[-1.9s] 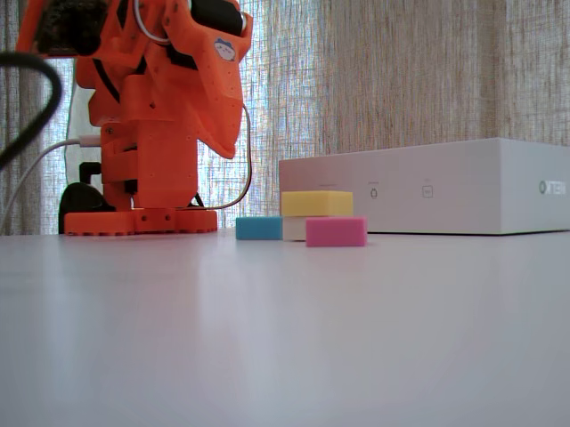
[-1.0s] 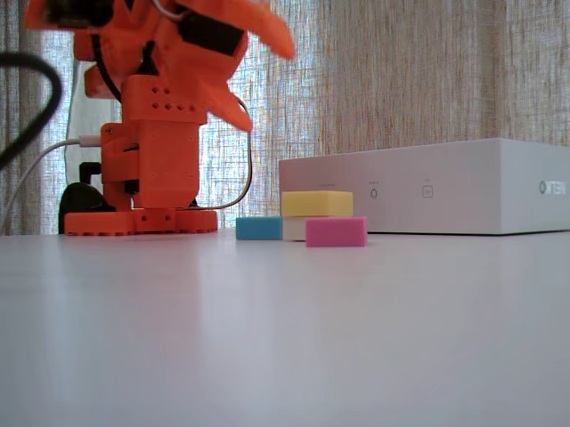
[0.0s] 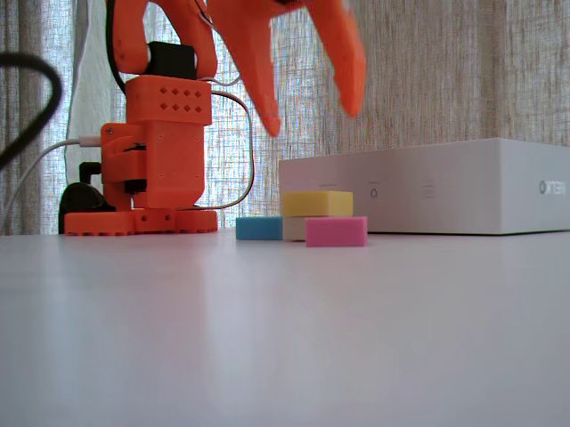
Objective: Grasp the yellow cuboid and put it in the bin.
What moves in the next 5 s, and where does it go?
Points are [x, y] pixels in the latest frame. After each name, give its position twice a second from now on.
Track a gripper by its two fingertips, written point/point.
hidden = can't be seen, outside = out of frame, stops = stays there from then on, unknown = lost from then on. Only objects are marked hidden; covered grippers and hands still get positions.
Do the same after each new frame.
yellow cuboid: [317, 204] [317, 204] [317, 204] [317, 204] [314, 202] [323, 173] [307, 191] [305, 200] [316, 193] [325, 190] [332, 202]
white cuboid: [317, 229] [317, 229] [317, 229] [317, 229] [321, 229] [335, 201] [325, 219] [323, 227] stops
orange robot gripper: [274, 135]/[354, 116] [282, 191]/[359, 184] [287, 212]/[354, 208] [293, 216]/[355, 213] [300, 220]/[346, 216] [308, 192]/[357, 187] [293, 209]/[339, 203] [292, 218]/[336, 213] [304, 214]/[348, 206] [310, 211]/[359, 200] [304, 216]/[386, 197]

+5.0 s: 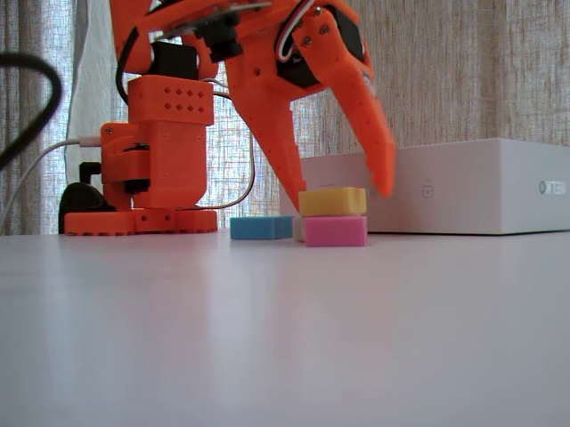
yellow cuboid: [332, 202] [324, 203] [322, 194] [395, 124] hidden hidden hidden hidden hidden hidden hidden
orange robot gripper: [304, 216]/[386, 197] [305, 212]/[354, 205] [302, 199]/[348, 197] [374, 137]/[412, 123] [389, 146]/[468, 127] [349, 143]/[438, 107] [286, 115]/[351, 51] [237, 145]/[282, 93] [220, 173]/[237, 154] [218, 173]/[222, 166] [218, 173]/[222, 166]

